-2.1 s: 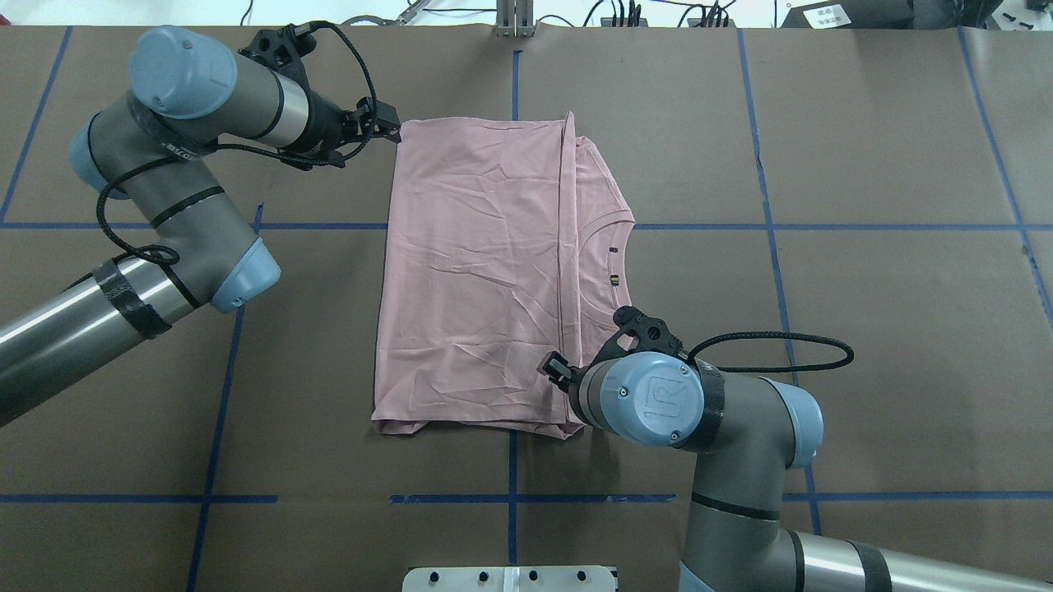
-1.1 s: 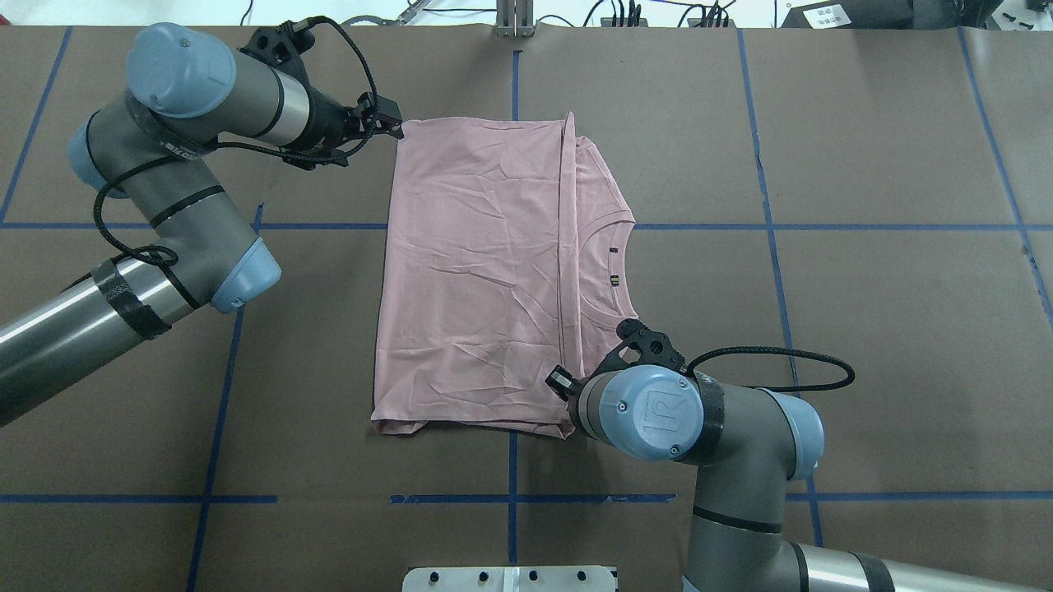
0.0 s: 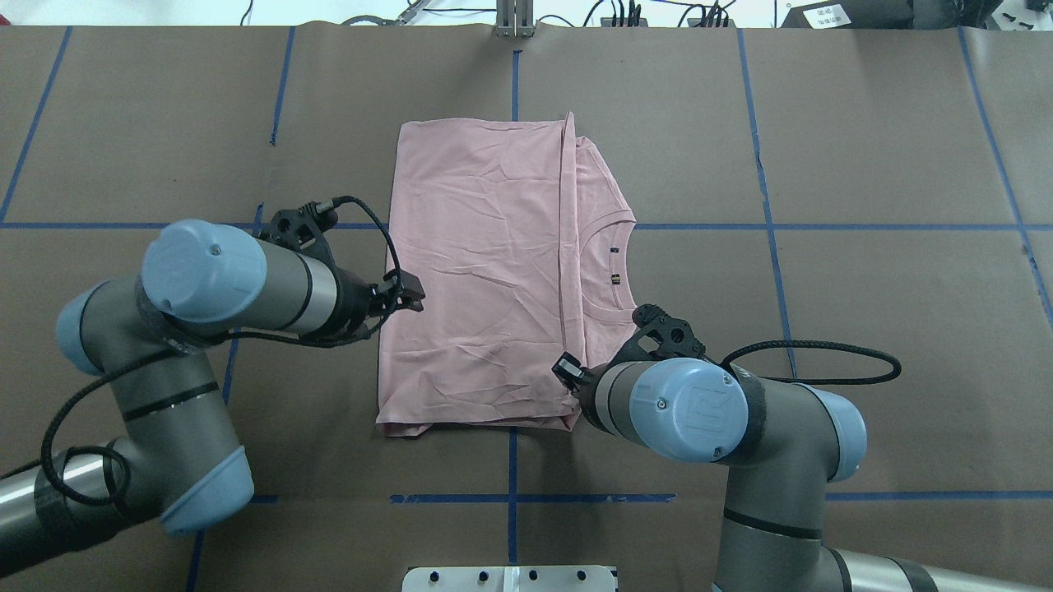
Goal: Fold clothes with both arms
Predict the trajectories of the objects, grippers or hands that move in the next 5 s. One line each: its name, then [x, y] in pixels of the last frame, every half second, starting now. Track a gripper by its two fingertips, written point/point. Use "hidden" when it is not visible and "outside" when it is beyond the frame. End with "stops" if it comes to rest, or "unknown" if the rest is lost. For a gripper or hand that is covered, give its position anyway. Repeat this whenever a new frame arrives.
pink shirt: [498, 275] [498, 275] [498, 275] [498, 275] [500, 279] [508, 315] [516, 350] [516, 331] [512, 303] [507, 291] [502, 280]
robot's left gripper: [371, 329]/[419, 304] [372, 401]/[427, 375] [364, 411]/[413, 389] [364, 418]/[402, 400] [385, 413]/[387, 412] [394, 416]/[395, 415] [396, 485]/[396, 484] [396, 382]/[396, 382] [392, 265]/[392, 264] [385, 236]/[386, 236] [355, 193]/[366, 190]
robot's right gripper: [579, 391]/[582, 393] [579, 391]/[582, 393] [579, 391]/[581, 393] [578, 391]/[580, 393] [578, 391]/[580, 393] [585, 393]/[588, 395] [625, 437]/[628, 440] [587, 315]/[590, 318] [564, 221]/[567, 224] [553, 203]/[555, 206] [556, 166]/[579, 185]

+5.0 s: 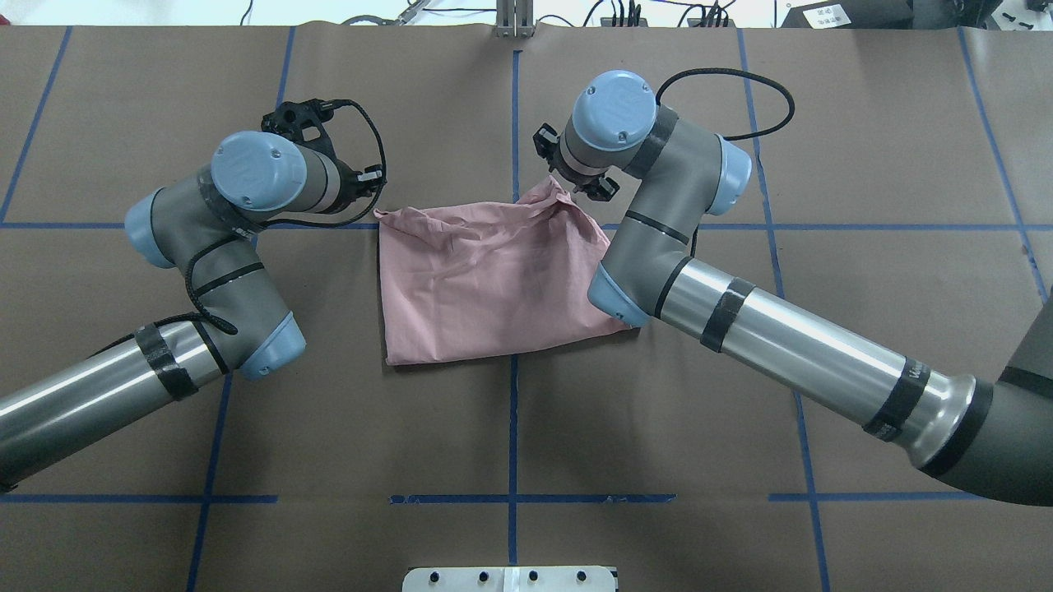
robot's left gripper: [359, 195]/[366, 193] [320, 182]/[371, 170] [216, 145]/[270, 143] outside/[29, 125] outside outside outside outside outside outside outside
robot's right gripper: [555, 170]/[576, 187] [595, 117]/[641, 147] [741, 89]/[792, 110] [958, 110]/[1016, 119] outside outside stops

